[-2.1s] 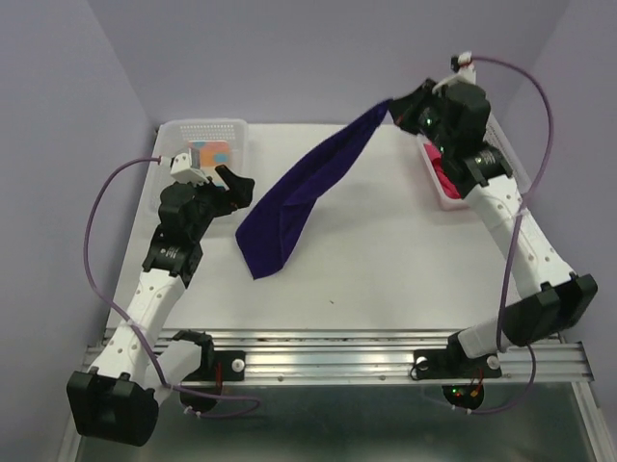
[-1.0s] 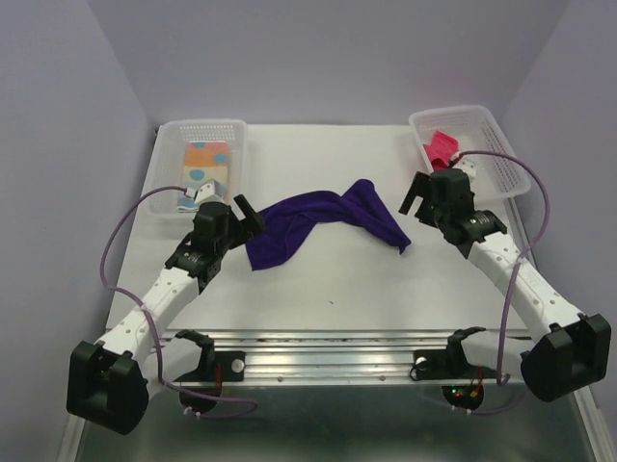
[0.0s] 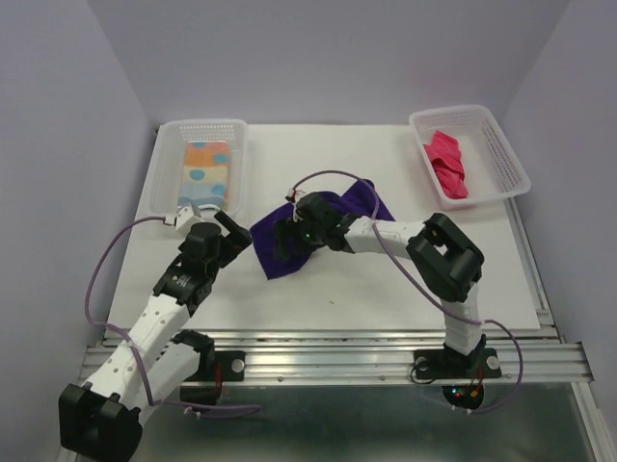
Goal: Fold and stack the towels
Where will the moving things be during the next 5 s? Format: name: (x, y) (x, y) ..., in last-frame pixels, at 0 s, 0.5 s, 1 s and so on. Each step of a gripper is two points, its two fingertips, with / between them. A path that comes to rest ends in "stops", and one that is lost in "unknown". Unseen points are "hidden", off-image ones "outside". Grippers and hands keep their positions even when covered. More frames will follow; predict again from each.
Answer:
purple towel: (324, 223) (345, 243) (355, 252) (355, 252) (355, 252) (355, 252) (355, 252) (353, 245) (353, 233) (358, 227) (365, 216)
robot's left gripper: (223, 250)/(246, 232) (240, 253)/(265, 239) (271, 280)/(298, 275) (285, 279)/(313, 277) (288, 278)/(316, 277) (288, 277)/(316, 276) (286, 278)/(313, 276) (284, 277)/(311, 275) (284, 278)/(310, 277) (288, 280)/(314, 279) (303, 273)/(330, 274)
robot's right gripper: (276, 257)/(300, 248) (322, 267)/(349, 263) (360, 269)/(391, 269) (390, 300)/(412, 306) (388, 298)/(402, 302) (381, 298)/(391, 300) (383, 298)/(383, 298) (371, 267)/(371, 267) (355, 223)/(355, 223) (370, 195)/(370, 195) (402, 169)/(402, 169)

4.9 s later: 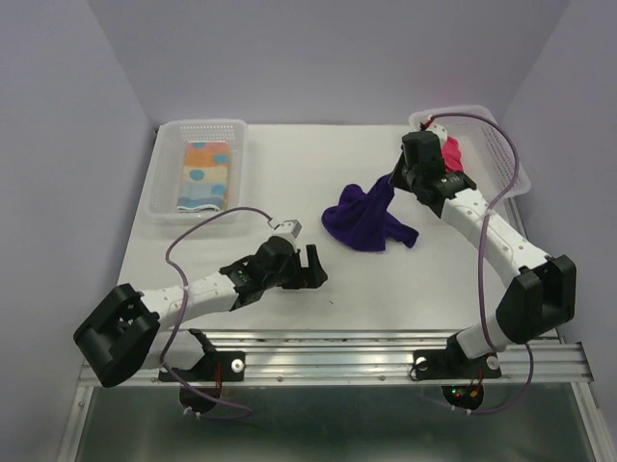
purple towel: (365, 218) (364, 207) (352, 220) (340, 233) (344, 237) (344, 237) (344, 237) (345, 236) (352, 220) (335, 184) (327, 201)
robot's left gripper: (300, 275)/(326, 276) (310, 266)/(337, 268) (290, 268)/(315, 266) (281, 277)/(307, 273) (273, 275)/(302, 270) (275, 267)/(298, 263) (292, 263)/(296, 262) (296, 250)/(296, 250) (297, 204)/(297, 204) (281, 129)/(281, 129) (259, 139)/(259, 139)
robot's right gripper: (398, 173)/(398, 173) (378, 161)/(378, 161) (294, 189)/(294, 189) (367, 227)/(367, 227) (378, 248)/(378, 248) (377, 247)/(377, 247) (377, 247)/(377, 247) (378, 245)/(378, 245) (387, 199)/(387, 199) (418, 117)/(418, 117) (434, 114)/(434, 114)

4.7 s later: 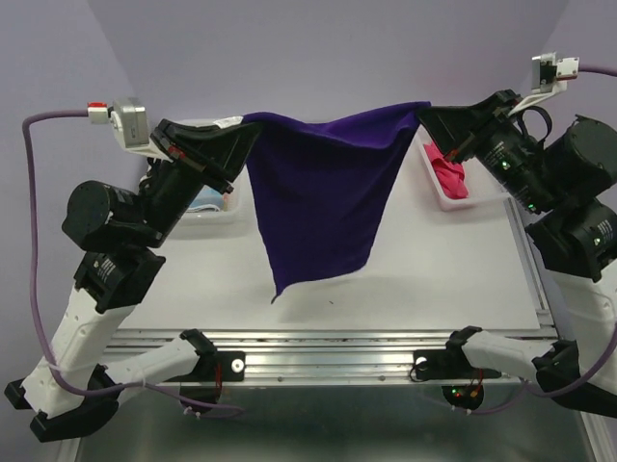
purple towel: (326, 189) (328, 212) (330, 236) (326, 221) (330, 205) (330, 213) (328, 230) (326, 241) stops
robot's left gripper: (263, 119)/(263, 119) (253, 159)/(253, 159) (262, 169)/(262, 169) (274, 134)/(274, 134) (282, 113)/(282, 113) (288, 127)/(288, 127) (279, 171)/(279, 171) (276, 220)/(276, 220) (274, 250)/(274, 250) (273, 262)/(273, 262) (273, 274)/(276, 273)
robot's right gripper: (419, 105)/(419, 105) (450, 130)/(450, 130) (433, 145)/(433, 145) (395, 127)/(395, 127) (393, 116)/(393, 116) (384, 130)/(384, 130) (378, 171)/(378, 171) (373, 224)/(373, 224) (373, 249)/(373, 249) (372, 277)/(372, 277) (370, 280)/(373, 281)

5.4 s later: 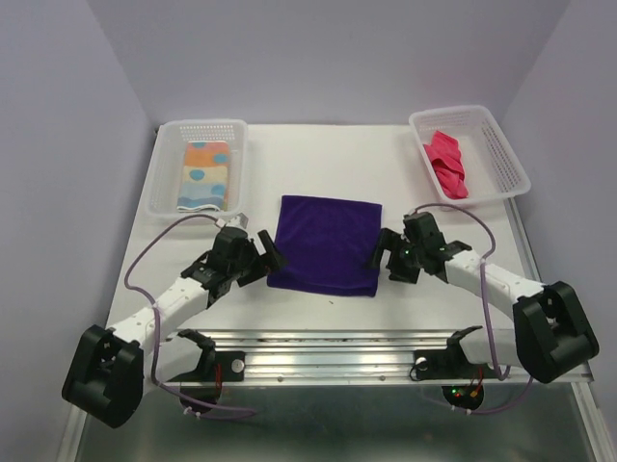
purple towel: (327, 245) (327, 245) (327, 245) (327, 245) (327, 245) (326, 252) (324, 265) stops
robot's left gripper: (262, 272)/(287, 262) (276, 199)/(304, 192) (272, 198)/(290, 194) (285, 199)/(290, 198) (288, 199)/(288, 199) (279, 208)/(279, 208) (273, 248)/(273, 248) (272, 259)/(272, 259) (257, 270)/(279, 260) (258, 271)/(283, 262) (278, 262)/(289, 259)
robot's right gripper: (362, 266)/(386, 277) (358, 209)/(386, 217) (366, 200)/(393, 208) (370, 202)/(388, 207) (377, 206)/(377, 206) (377, 211)/(377, 211) (372, 252)/(372, 252) (372, 265)/(372, 265) (362, 280)/(382, 284) (365, 274)/(388, 279) (369, 268)/(394, 272)

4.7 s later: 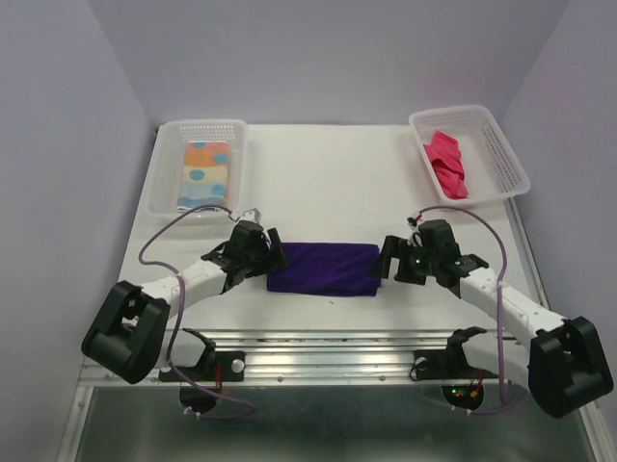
purple towel: (323, 269) (324, 268) (299, 258) (257, 241) (221, 221) (196, 195) (189, 192) (189, 179) (196, 175) stops
robot's left gripper: (265, 266)/(288, 260) (285, 259)/(285, 259) (269, 233)/(269, 233) (227, 203)/(227, 203) (194, 182)/(194, 182) (187, 159)/(187, 159) (175, 142)/(175, 142) (187, 141)/(187, 141) (196, 135)/(196, 135) (193, 118)/(205, 145) (177, 90)/(198, 116)
robot's right gripper: (367, 273)/(391, 278) (370, 266)/(395, 268) (371, 261)/(397, 262) (372, 260)/(397, 261) (374, 260)/(400, 261) (378, 253)/(406, 255) (383, 240)/(413, 244) (390, 227)/(421, 234) (387, 229)/(417, 237) (385, 223)/(416, 230) (387, 204)/(418, 212)

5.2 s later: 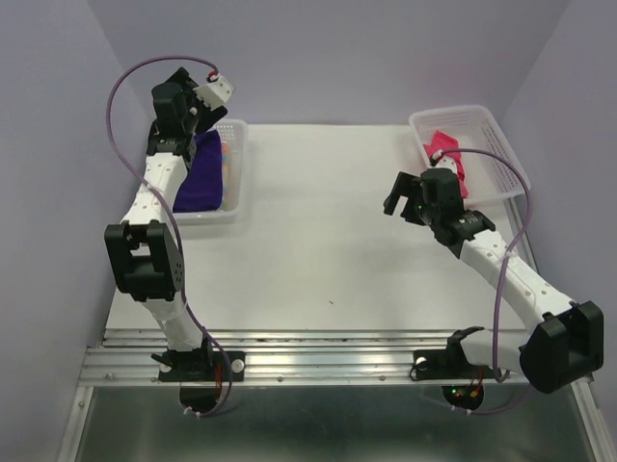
pink towel: (446, 164) (446, 164) (446, 164) (446, 164) (446, 164) (446, 164) (447, 164) (448, 164) (448, 165) (397, 110) (337, 160)
robot's left gripper: (174, 85)/(201, 109) (194, 144)/(197, 145) (199, 154)/(199, 154) (192, 155)/(192, 155) (183, 140)/(183, 140) (187, 138)/(187, 138) (137, 74)/(176, 80) (174, 134)/(209, 131) (196, 145)/(226, 141) (235, 178)/(261, 172) (206, 198)/(232, 183)
robot's right gripper: (386, 201)/(417, 210) (377, 212)/(407, 219) (375, 212)/(404, 218) (375, 213)/(404, 220) (374, 213)/(403, 220) (374, 211)/(402, 219) (404, 162)/(433, 175) (447, 151)/(473, 167) (454, 164)/(455, 164) (420, 55)/(421, 55) (374, 105)/(374, 105)

